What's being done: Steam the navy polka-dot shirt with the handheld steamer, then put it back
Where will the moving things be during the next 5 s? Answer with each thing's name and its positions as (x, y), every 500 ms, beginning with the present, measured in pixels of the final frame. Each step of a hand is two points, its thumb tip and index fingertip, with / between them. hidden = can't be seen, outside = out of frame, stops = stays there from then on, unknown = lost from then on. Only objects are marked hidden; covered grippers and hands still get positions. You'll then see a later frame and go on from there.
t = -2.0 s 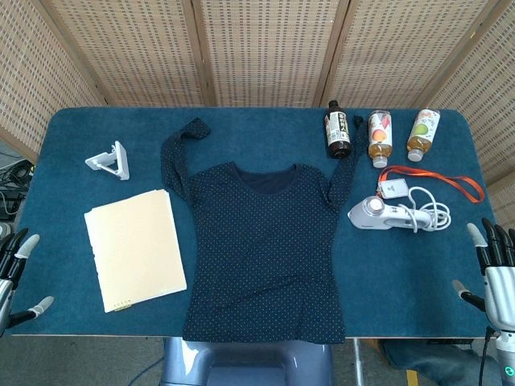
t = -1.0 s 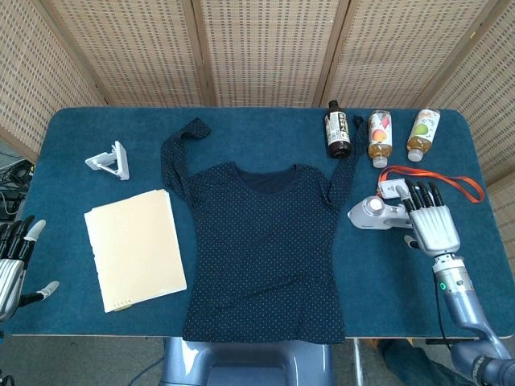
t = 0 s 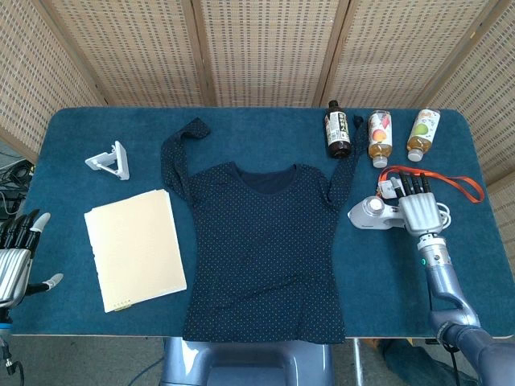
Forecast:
white handheld steamer: (396, 214) (396, 214) (395, 212) (384, 194) (334, 199) (295, 218) (298, 224) (324, 224) (328, 227) (297, 238) (278, 245)
right robot hand: (400, 223)/(392, 178) (395, 220)/(389, 177) (394, 216)/(392, 190) (392, 200)/(389, 178) (341, 205)/(334, 184) (295, 225)/(283, 203) (297, 232)/(285, 212) (324, 232)/(313, 212) (328, 234)/(317, 212) (295, 246)/(281, 223) (275, 254)/(262, 233)

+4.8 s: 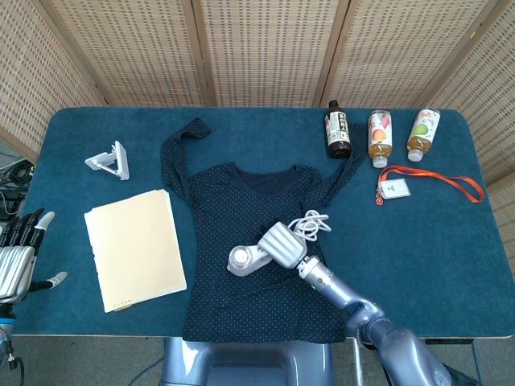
white handheld steamer: (274, 245) (282, 244) (316, 233) (314, 239) (299, 255) (305, 254) (336, 240) (341, 244) (324, 265) (315, 278) (326, 264)
left robot hand: (66, 273)/(53, 212) (65, 274)/(52, 213) (70, 276)/(59, 214) stops
right robot hand: (272, 255)/(258, 234) (280, 254)/(267, 231) (316, 241)/(304, 219) (314, 248)/(300, 227) (296, 265)/(282, 244) (304, 264)/(292, 242) (335, 249)/(324, 226) (339, 253)/(328, 230) (322, 274)/(309, 252) (313, 287)/(299, 269) (325, 272)/(313, 251)

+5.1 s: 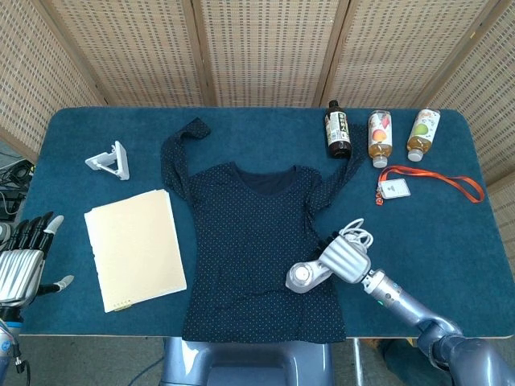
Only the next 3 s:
white handheld steamer: (328, 260) (348, 239) (386, 195) (395, 198) (398, 204) (399, 209) (398, 215)
left robot hand: (73, 277)/(63, 216) (73, 277)/(63, 216) (72, 277)/(61, 216) (72, 276)/(61, 216) (74, 277)/(64, 216) (74, 281)/(64, 220) (69, 288)/(57, 227)
right robot hand: (328, 268)/(316, 246) (349, 246)/(336, 224) (388, 203)/(381, 179) (392, 204)/(384, 179) (389, 206)/(384, 161) (400, 210)/(395, 166) (417, 245)/(410, 195)

